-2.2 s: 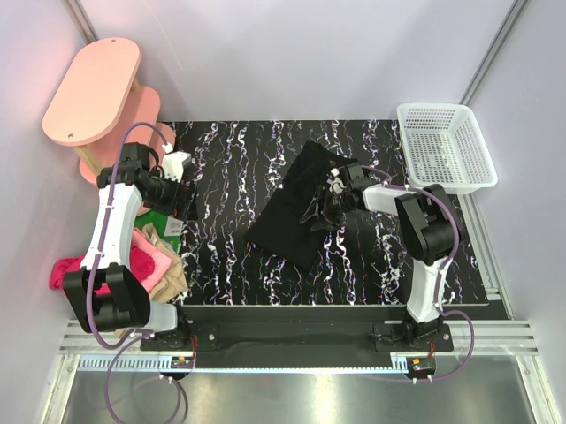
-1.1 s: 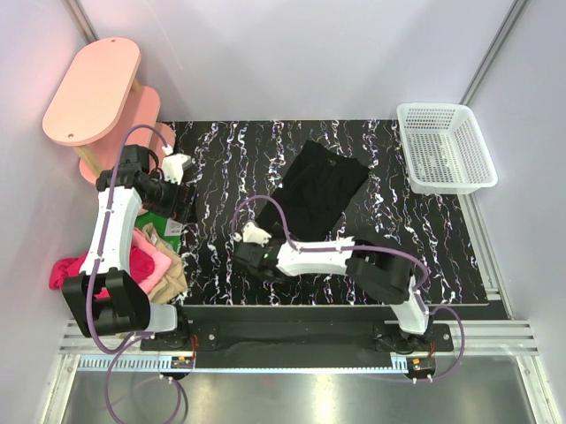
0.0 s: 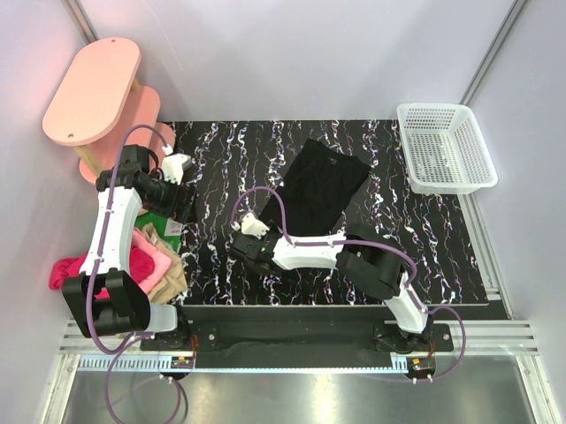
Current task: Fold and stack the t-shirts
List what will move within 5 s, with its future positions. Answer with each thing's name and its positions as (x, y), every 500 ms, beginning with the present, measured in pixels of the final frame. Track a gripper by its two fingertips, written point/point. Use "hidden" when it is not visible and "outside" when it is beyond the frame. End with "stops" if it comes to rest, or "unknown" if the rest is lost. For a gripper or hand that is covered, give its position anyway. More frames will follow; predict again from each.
black t-shirt with blue and white print: (307, 201) (297, 213) (284, 230) (270, 247) (254, 254) (261, 248) (268, 236) (276, 229) (289, 218) stops
left gripper: (178, 221)/(193, 223) (176, 220)/(191, 222) (175, 218)/(189, 220) (173, 217)/(187, 219) (173, 216)/(187, 219) (176, 216)/(190, 218) (177, 217)/(192, 219) (186, 222)/(201, 224) (185, 223)/(200, 225) (187, 223)/(202, 225) (227, 232)/(243, 229)
right gripper: (256, 261)/(268, 272) (248, 266)/(261, 277) (238, 273)/(251, 283) (228, 280)/(241, 290) (234, 272)/(245, 282) (258, 240)/(265, 243) (280, 219)/(287, 220) (289, 219)/(297, 218) (301, 199)/(313, 201) (270, 199)/(285, 205) (280, 218)/(293, 227)

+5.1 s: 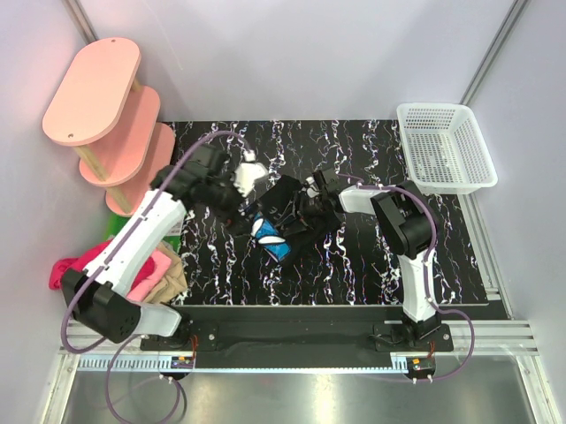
left gripper: (234, 234)/(250, 230) (249, 240)/(265, 235) (264, 246)/(279, 240) (261, 229)/(277, 220) (232, 212)/(250, 200) (212, 222)/(230, 212) (223, 224)/(239, 216) (241, 215)/(255, 210) (253, 196)/(267, 195) (259, 218)/(274, 209) (256, 242)/(269, 233)
right gripper: (281, 222)/(294, 231) (285, 221)/(299, 231) (289, 221)/(303, 230) (284, 220)/(296, 229) (273, 213)/(282, 224) (275, 202)/(285, 213) (305, 192)/(317, 205) (287, 223)/(299, 234) (298, 233)/(307, 247) (303, 226)/(313, 238) (308, 213)/(319, 222)

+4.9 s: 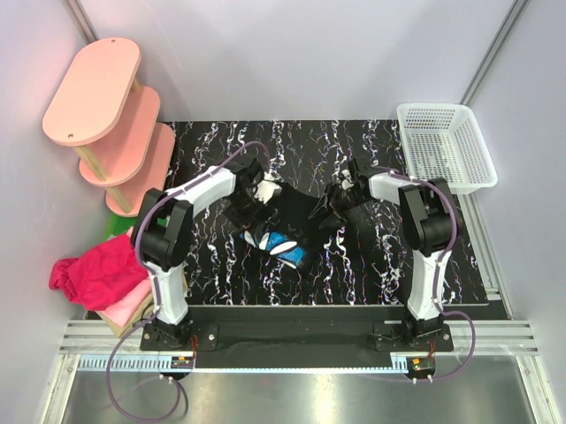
left gripper: (256, 237)/(270, 229) (263, 253)/(276, 245) (271, 243)/(287, 231) (250, 225)/(268, 226) (236, 217)/(255, 222) (236, 216)/(257, 216) (242, 217)/(261, 214) (245, 216)/(263, 213) (251, 214)/(270, 213) (257, 213)/(277, 212) (263, 214)/(278, 214)
right gripper: (310, 217)/(321, 226) (301, 196)/(312, 206) (295, 188)/(305, 198) (295, 195)/(306, 205) (291, 205)/(303, 214) (284, 213)/(297, 220) (281, 215)/(294, 222) (282, 218)/(295, 224) (283, 221)/(297, 227) stops

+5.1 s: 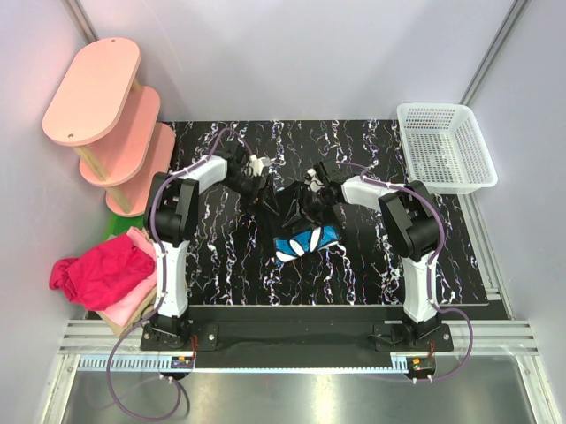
black t-shirt with blue and white print: (298, 221) (294, 220) (269, 218) (221, 221) (176, 230) (143, 241) (127, 270) (120, 283) stops
left gripper: (264, 215)/(279, 215) (265, 216)/(269, 217) (242, 204)/(247, 206) (198, 213)/(204, 215) (150, 230)/(157, 231) (109, 248)/(117, 247) (86, 272)/(92, 271) (71, 300)/(81, 294) (64, 284)/(80, 272) (83, 258)/(101, 247) (112, 254)/(129, 250)
right gripper: (283, 225)/(298, 230) (282, 223)/(297, 228) (280, 213)/(291, 220) (284, 216)/(297, 221) (289, 220)/(303, 224) stops

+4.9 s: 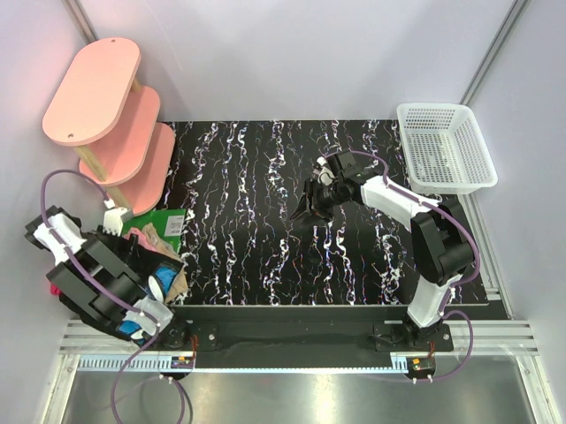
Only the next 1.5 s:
left gripper: (117, 258)/(134, 254) (96, 239)/(112, 236) (134, 208)/(149, 197) (178, 197)/(197, 190)
right gripper: (291, 218)/(305, 223) (291, 218)/(305, 223) (294, 213)/(309, 218) (319, 193)/(333, 201)

